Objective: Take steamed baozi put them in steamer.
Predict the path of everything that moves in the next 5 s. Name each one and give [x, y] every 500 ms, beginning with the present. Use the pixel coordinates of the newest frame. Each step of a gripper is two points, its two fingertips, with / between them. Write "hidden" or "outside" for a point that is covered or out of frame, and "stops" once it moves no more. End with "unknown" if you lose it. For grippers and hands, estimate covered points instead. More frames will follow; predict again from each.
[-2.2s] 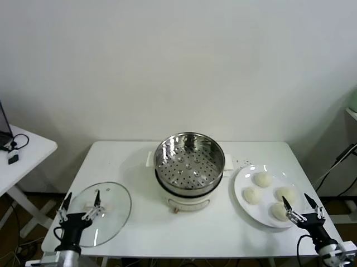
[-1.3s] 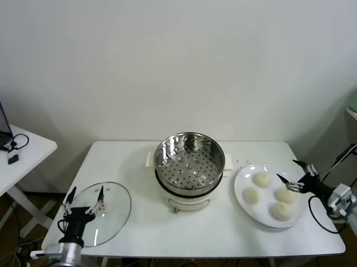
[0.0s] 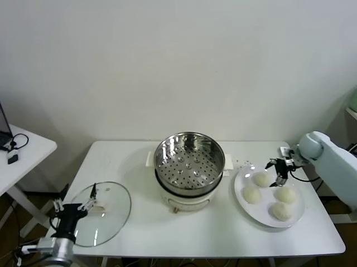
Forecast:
white steamed baozi: [263, 179] [263, 179] [263, 179] [263, 179] [262, 168] [251, 141] [215, 129] [192, 138] [189, 148] [189, 152] [189, 152]
robot's left gripper: [67, 186]/[93, 185] [65, 187]/[91, 186] [65, 187]/[91, 186] [64, 188]/[91, 186] [63, 188]/[90, 186] [62, 189]/[89, 187] [61, 189]/[88, 188] [60, 189]/[87, 187] [60, 190]/[86, 187] [59, 191]/[86, 188] [57, 192]/[84, 189]
robot's right gripper: [263, 170]/[266, 188] [260, 170]/[265, 188] [260, 172]/[264, 189] [260, 172]/[264, 188] [260, 159]/[266, 174] [239, 129]/[251, 142] [199, 126]/[215, 134] [181, 142]/[198, 145] [180, 150]/[198, 153] [179, 154]/[198, 156] [179, 148]/[199, 150]

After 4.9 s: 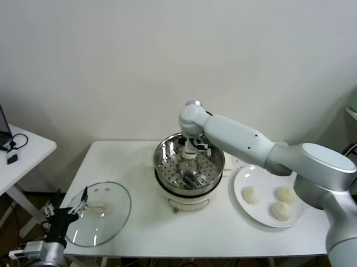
white steamed baozi: [252, 195] [252, 195] [252, 195] [252, 195] [252, 195] [252, 195] [252, 195] [252, 195] [251, 183] [247, 168] [231, 145]
robot's left gripper: [58, 192]/[84, 189] [60, 190]/[86, 187] [64, 187]/[90, 185] [61, 189]/[87, 186] [61, 191]/[87, 188] [61, 192]/[86, 189] [60, 194]/[86, 191] [60, 194]/[86, 191] [59, 195]/[85, 191] [61, 193]/[87, 190] [66, 192]/[91, 189]
robot's right gripper: [178, 150]/[197, 152] [199, 135]/[219, 142] [242, 136]/[255, 155] [260, 166]/[268, 186] [255, 183]/[262, 202] [250, 187]/[257, 205] [247, 187]/[254, 206] [247, 189]/[253, 205] [248, 186]/[254, 201] [244, 158]/[249, 173] [227, 138]/[230, 153]

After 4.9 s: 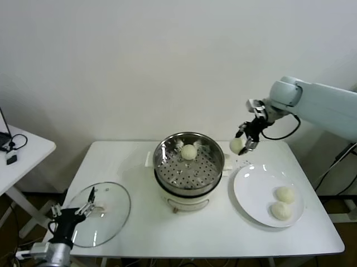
white steamed baozi: [238, 146] [203, 144] [176, 160] [172, 164] stops
robot's left gripper: [66, 191]/[91, 189] [61, 194]/[88, 192] [62, 196]/[88, 193] [61, 199]/[87, 196] [61, 199]/[87, 196] [61, 199]/[87, 196] [60, 198]/[86, 195] [63, 197]/[89, 194] [68, 199]/[94, 196] stops
robot's right gripper: [232, 140]/[236, 155] [197, 141]/[201, 156] [172, 157]/[176, 171] [168, 160]/[172, 174] [169, 161]/[173, 175] [171, 156]/[177, 174] [200, 142]/[209, 160] [248, 157]/[257, 177] [266, 185]/[275, 205] [273, 196]/[282, 216] [274, 201]/[284, 222]

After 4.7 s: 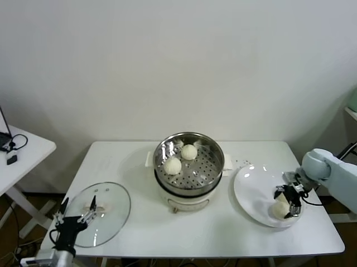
white steamed baozi: [281, 211] [281, 209] [280, 207] [256, 168] [229, 139] [201, 154] [191, 171] [190, 179] stops
robot's right gripper: [274, 199]/[283, 220] [275, 203]/[284, 222] [273, 202]/[281, 217] [256, 155]/[270, 167] [218, 135]/[235, 141] [190, 157]/[208, 158] [181, 174]/[199, 173] [180, 182]/[198, 181] [179, 183]/[201, 181] [180, 177]/[203, 176] [206, 148]/[226, 162]

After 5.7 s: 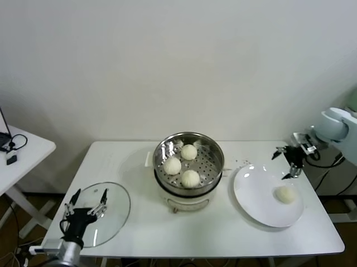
white steamed baozi: [286, 195] [286, 195] [286, 195] [286, 195] [285, 193] [278, 176] [249, 139] [211, 136] [207, 150] [208, 160] [209, 163]
robot's left gripper: [79, 191]/[104, 190] [81, 192]/[105, 192] [80, 194]/[105, 193] [80, 194]/[105, 193] [81, 193]/[106, 192] [83, 190]/[107, 189] [90, 188]/[115, 188] [91, 188]/[116, 187] [88, 190]/[113, 188] [85, 193]/[110, 191] [85, 193]/[110, 191]
robot's right gripper: [271, 159]/[280, 180] [284, 178]/[293, 198] [281, 183]/[289, 202] [281, 186]/[289, 205] [281, 188]/[287, 204] [275, 173]/[280, 189] [249, 135]/[252, 150] [211, 130]/[214, 145] [204, 146]/[206, 160] [206, 155]/[208, 169] [207, 157]/[210, 172]

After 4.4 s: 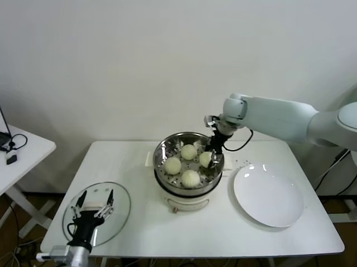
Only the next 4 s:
robot's left gripper: [85, 192]/[110, 191] [85, 193]/[110, 191] [85, 193]/[110, 192] [87, 192]/[112, 191] [92, 188]/[117, 188] [94, 187]/[119, 187] [88, 187]/[113, 186] [82, 190]/[107, 188] [81, 190]/[107, 188]
robot's right gripper: [205, 154]/[207, 169] [207, 157]/[210, 172] [205, 154]/[208, 170] [204, 146]/[207, 163] [212, 142]/[213, 161] [222, 131]/[214, 150] [239, 136]/[221, 150] [258, 170]/[236, 175] [267, 189]/[245, 192]

